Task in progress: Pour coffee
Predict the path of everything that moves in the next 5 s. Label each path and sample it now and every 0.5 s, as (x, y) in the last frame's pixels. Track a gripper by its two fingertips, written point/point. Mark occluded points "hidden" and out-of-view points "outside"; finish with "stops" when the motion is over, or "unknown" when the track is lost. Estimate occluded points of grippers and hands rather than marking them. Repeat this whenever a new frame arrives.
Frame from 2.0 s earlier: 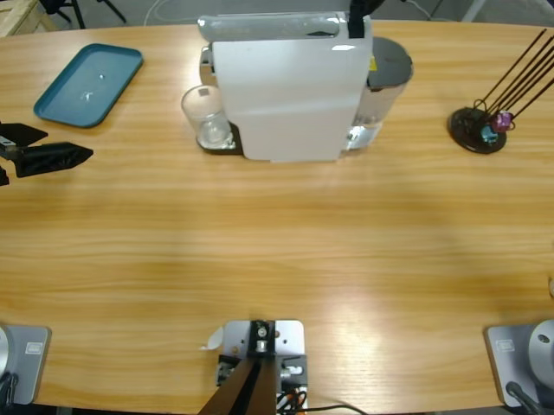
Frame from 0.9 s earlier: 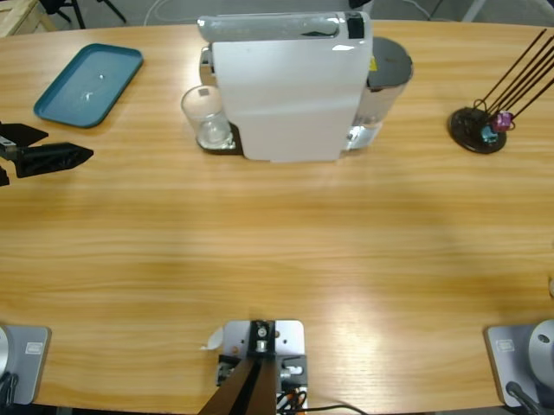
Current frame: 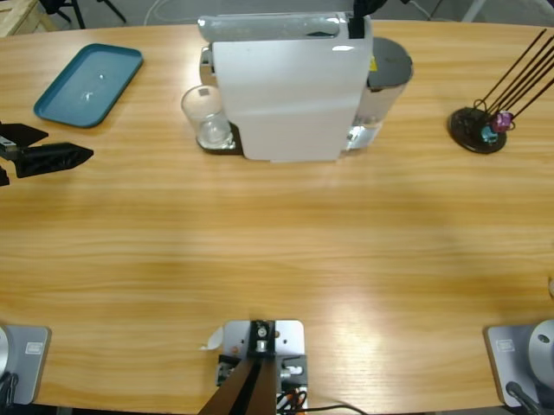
robot's left gripper: (22, 130)/(63, 150) (25, 131)/(66, 153) (24, 131)/(67, 154) (20, 124)/(62, 147) (31, 122)/(72, 147) (45, 124)/(86, 155) (36, 124)/(81, 155) (33, 118)/(79, 149) (33, 117)/(79, 148) (44, 123)/(86, 155) (49, 125)/(88, 158)
robot's right gripper: (354, 24)/outside outside outside (518, 175)/outside (509, 233)/(539, 163) (513, 244)/(542, 170) (536, 242)/outside (465, 229)/(497, 166) stops

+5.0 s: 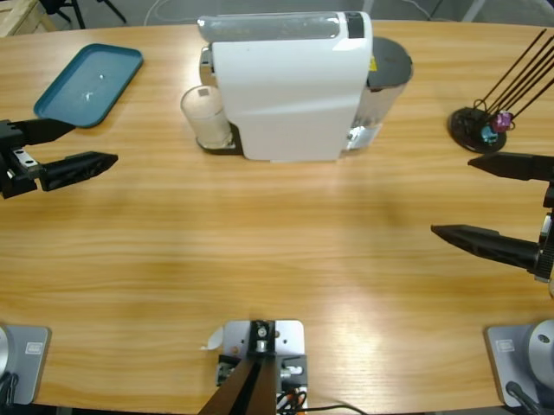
clear glass cup: (208, 117) (208, 117) (208, 117) (208, 117) (208, 117) (208, 117) (208, 117) (209, 117) (197, 128) (120, 103) (61, 67)
robot's left gripper: (49, 125)/(88, 158) (68, 98)/(107, 127) (125, 106)/(159, 137) (156, 106)/(188, 135) (168, 92)/(201, 119) (178, 101)/(209, 126) (187, 100)/(212, 120) (200, 111)/(202, 112) (186, 128)/(188, 130) (106, 95)/(109, 96) (38, 62)/(51, 62)
robot's right gripper: (464, 228)/(495, 165) (477, 193)/(521, 138) (470, 187)/(516, 134) (460, 193)/(504, 142) (455, 193)/(499, 142) (452, 194)/(496, 144) stops

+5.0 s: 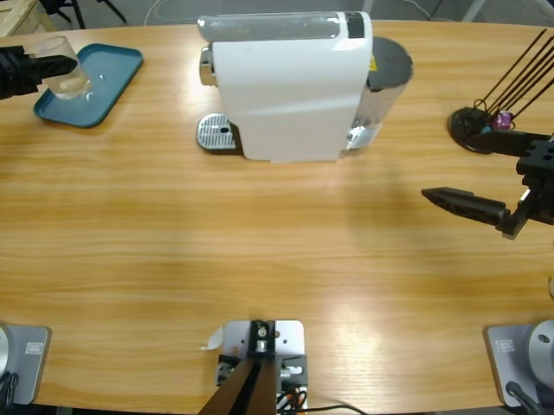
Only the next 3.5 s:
clear glass cup: (61, 67) (71, 81) stops
robot's left gripper: (38, 62)/(51, 62) (52, 79)/(64, 78) (34, 93)/(76, 91) outside/(7, 59) (57, 145)/(87, 173) (55, 146)/(83, 175) (59, 145)/(87, 174) (63, 148)/(91, 176)
robot's right gripper: (449, 192)/(493, 143) (449, 192)/(493, 143) (449, 192)/(493, 143) (447, 192)/(490, 143) (423, 198)/(464, 152) stops

